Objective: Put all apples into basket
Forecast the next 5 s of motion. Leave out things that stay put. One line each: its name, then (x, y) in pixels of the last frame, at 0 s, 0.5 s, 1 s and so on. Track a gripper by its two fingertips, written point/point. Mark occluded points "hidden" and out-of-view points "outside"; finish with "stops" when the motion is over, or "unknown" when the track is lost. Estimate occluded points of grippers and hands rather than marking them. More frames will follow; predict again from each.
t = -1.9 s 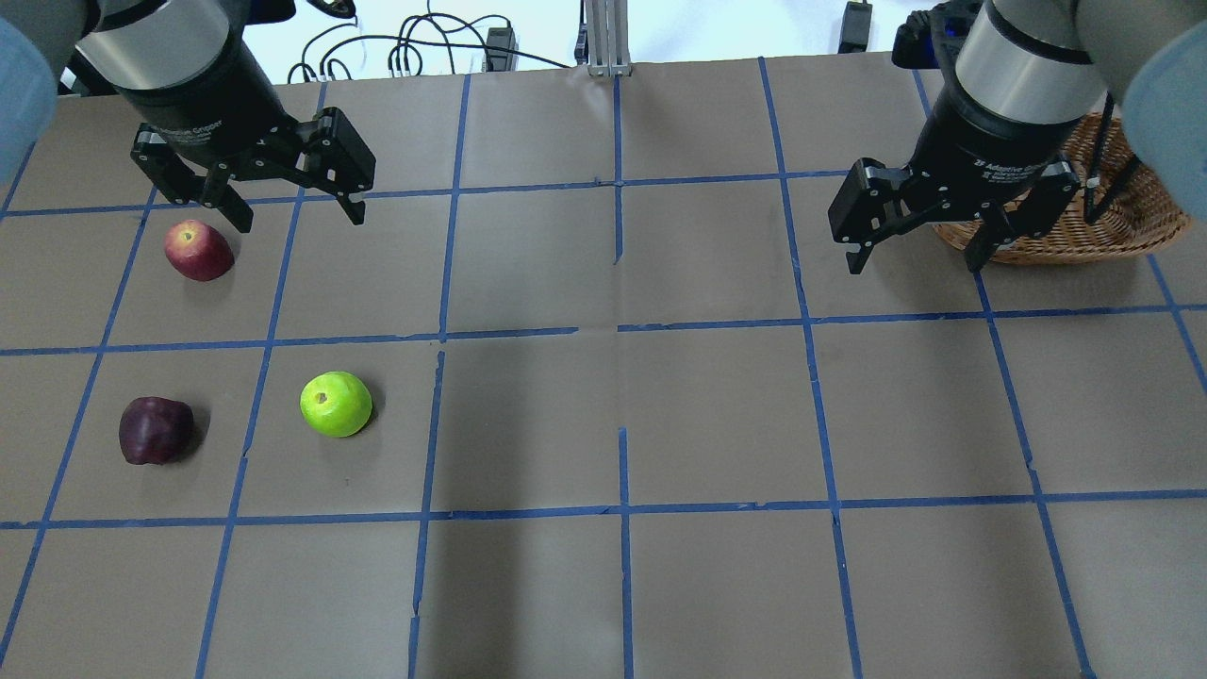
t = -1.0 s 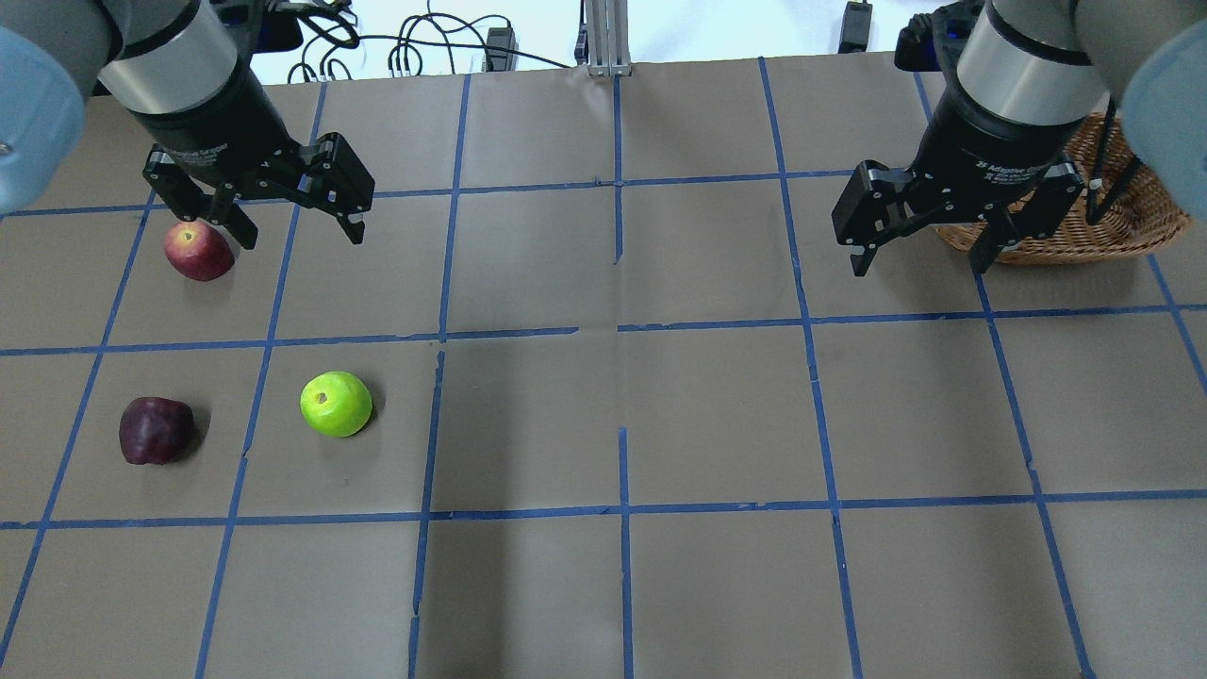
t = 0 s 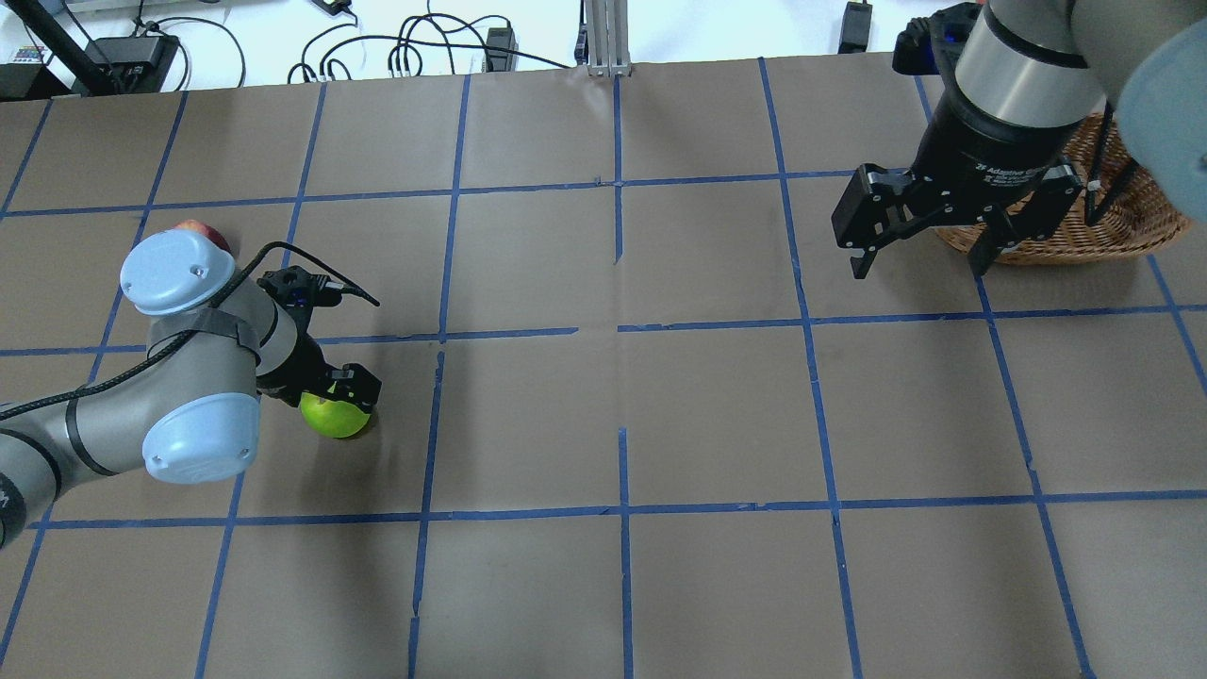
green apple: (336, 404) (339, 386) (374, 356) (482, 307) (542, 317) (602, 327) (611, 328) (611, 328) (611, 328) (610, 328) (632, 309)
robot's left gripper: (304, 399)/(369, 404) (312, 400)/(374, 404) (333, 359)/(393, 349) (468, 315)/(522, 288) (568, 341)/(615, 308) (588, 335)/(641, 295) (511, 288)/(575, 256) (309, 281)/(391, 272) (116, 294)/(195, 302) (79, 362)/(146, 374) (130, 418)/(191, 428)
robot's right gripper: (860, 270)/(968, 267) (863, 270)/(970, 267) (863, 268)/(969, 265) (859, 282)/(963, 280) (863, 277)/(963, 277) (854, 262)/(946, 265) (813, 254)/(900, 258) (693, 271)/(772, 281) (597, 310)/(667, 322) (583, 322)/(648, 333) (585, 319)/(645, 329)

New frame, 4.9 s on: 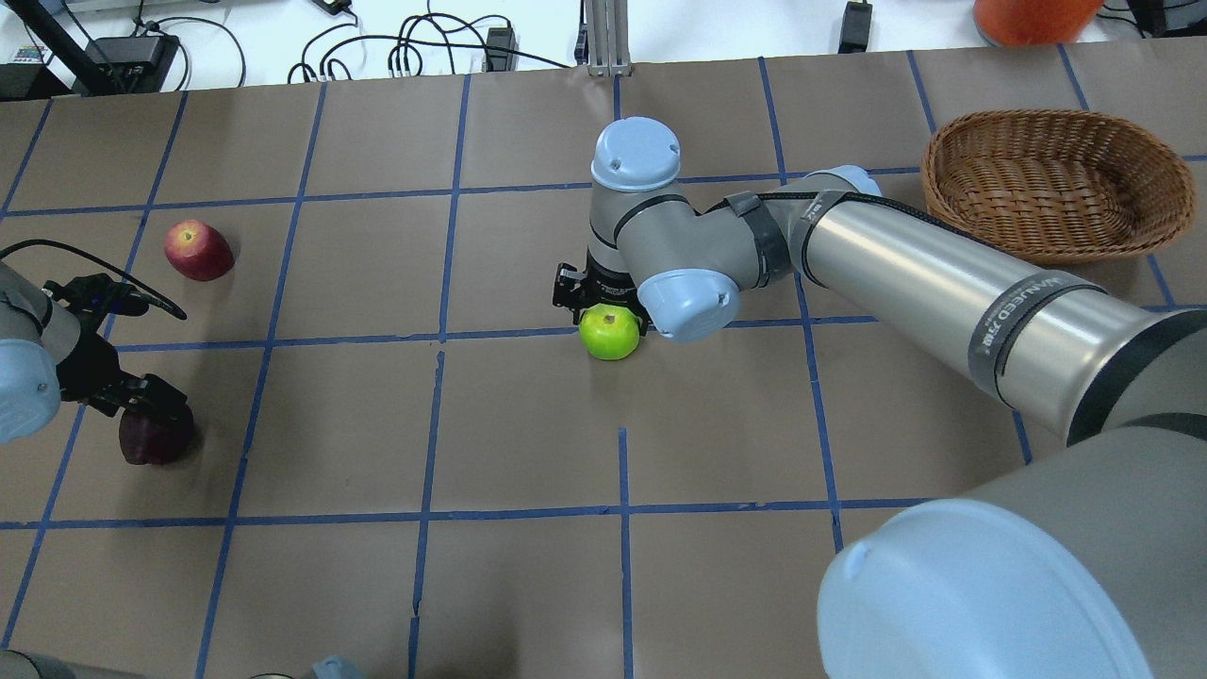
green apple: (609, 328) (688, 262) (804, 203) (1011, 162) (1122, 177) (1134, 194) (1133, 195) hidden hidden hidden hidden
dark purple apple: (157, 430) (158, 426) (200, 400) (345, 321) (554, 306) (615, 325) stops
robot's left gripper: (118, 408)/(181, 418) (144, 429)/(202, 438) (157, 407)/(208, 410) (308, 326)/(362, 315) (524, 323)/(569, 291) (603, 342)/(647, 310) (565, 303)/(625, 266) (355, 214)/(429, 202) (165, 191)/(231, 201) (153, 211)/(209, 228) (175, 236)/(225, 252)
robot's right gripper: (581, 320)/(644, 331) (617, 294)/(675, 303) (778, 176)/(843, 190) (977, 148)/(1046, 152) (1087, 173)/(1152, 168) (1103, 184)/(1175, 178) (1085, 165)/(1161, 156) (907, 172)/(979, 163) (698, 252)/(762, 229) (614, 325)/(673, 295) (598, 346)/(657, 318)

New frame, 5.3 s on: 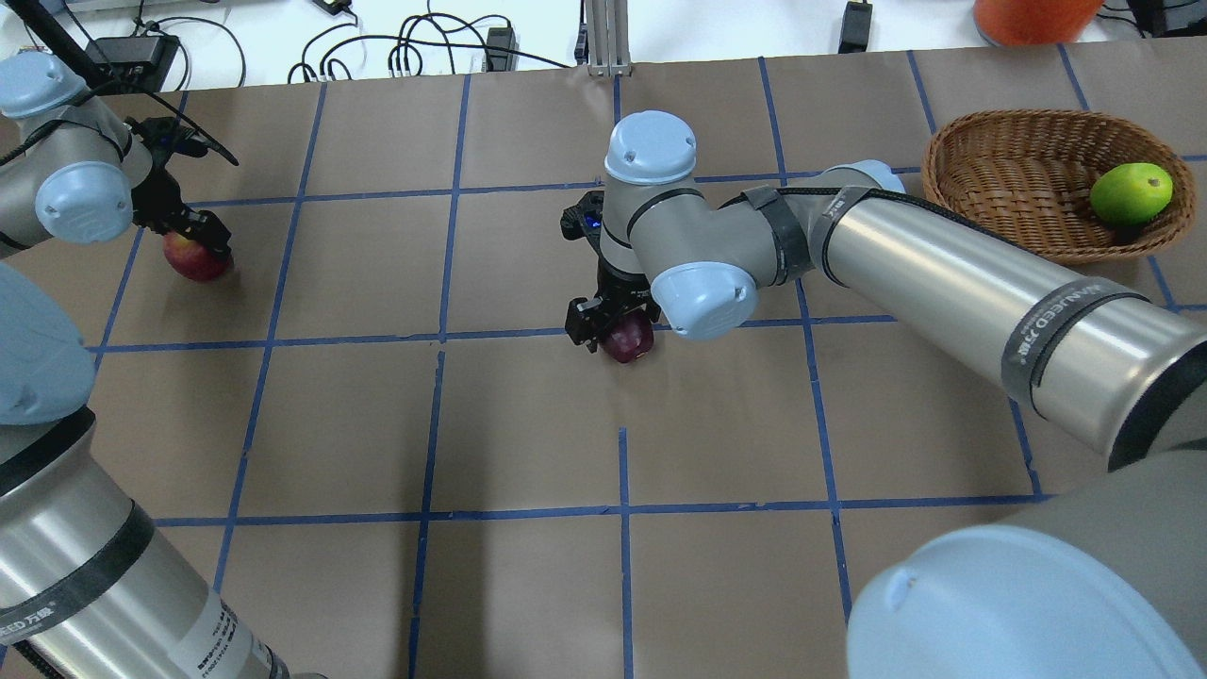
dark purple apple: (624, 330) (686, 286) (747, 241) (947, 174) (1067, 189) (1071, 193) (1075, 198) (1075, 198) hidden (1075, 198) (1075, 198)
red apple: (198, 249) (273, 259) (347, 270) (531, 300) (621, 328) (615, 329) stops
robot's left gripper: (183, 242)/(225, 254) (197, 248)/(245, 249) (320, 274)/(374, 260) (519, 313)/(569, 289) (592, 336)/(638, 307) (568, 307)/(628, 275) (473, 290)/(553, 264) (326, 271)/(424, 266) (256, 250)/(355, 249) (245, 243)/(345, 242) (244, 242)/(344, 241)
robot's right gripper: (594, 348)/(651, 321) (602, 337)/(648, 315) (709, 254)/(761, 238) (923, 175)/(982, 167) (1030, 193)/(1087, 183) (1045, 204)/(1107, 192) (1027, 178)/(1099, 161) (870, 189)/(939, 172) (685, 241)/(756, 239) (595, 292)/(664, 296) (580, 314)/(647, 319)

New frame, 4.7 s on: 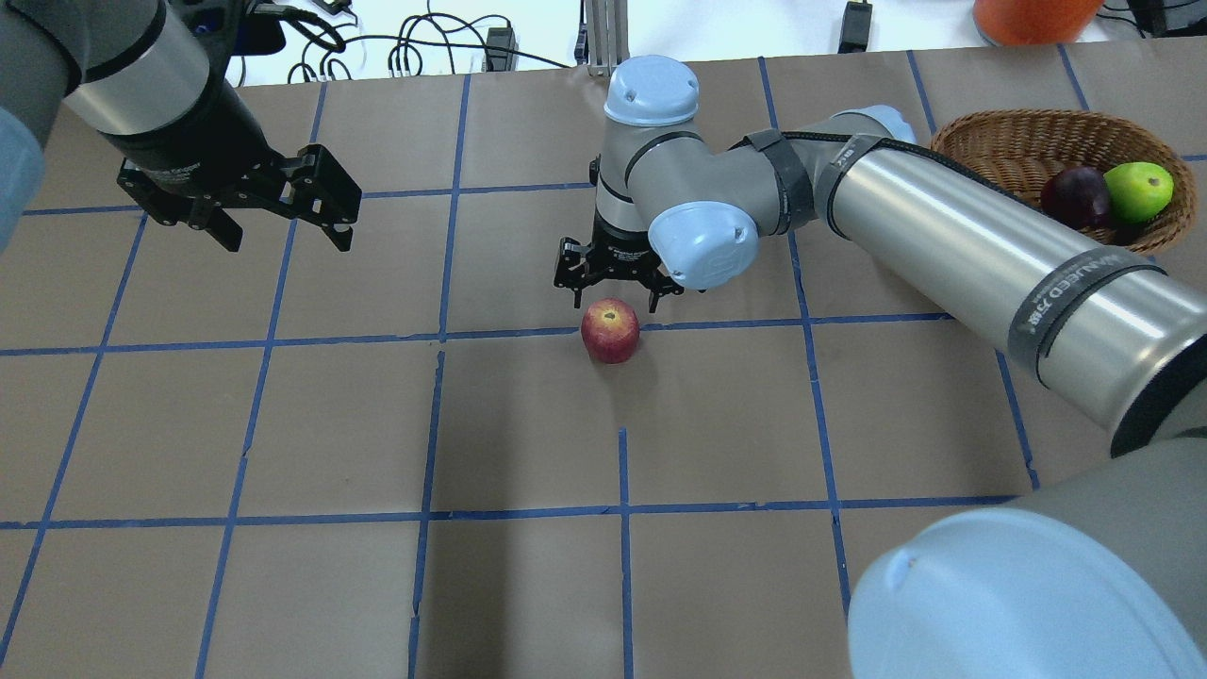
red apple: (609, 330) (608, 330) (607, 330) (704, 277) (841, 203) (968, 168) (1017, 185) (1012, 200) (1011, 209) stops
robot's right gripper: (583, 304)/(651, 309) (581, 321)/(647, 326) (580, 328)/(642, 333) (597, 286)/(652, 291) (761, 186)/(820, 191) (948, 162)/(1010, 157) (993, 181)/(1051, 177) (981, 200)/(1037, 197) (979, 205)/(1040, 201) (999, 183)/(1073, 177) (952, 156)/(1046, 154)

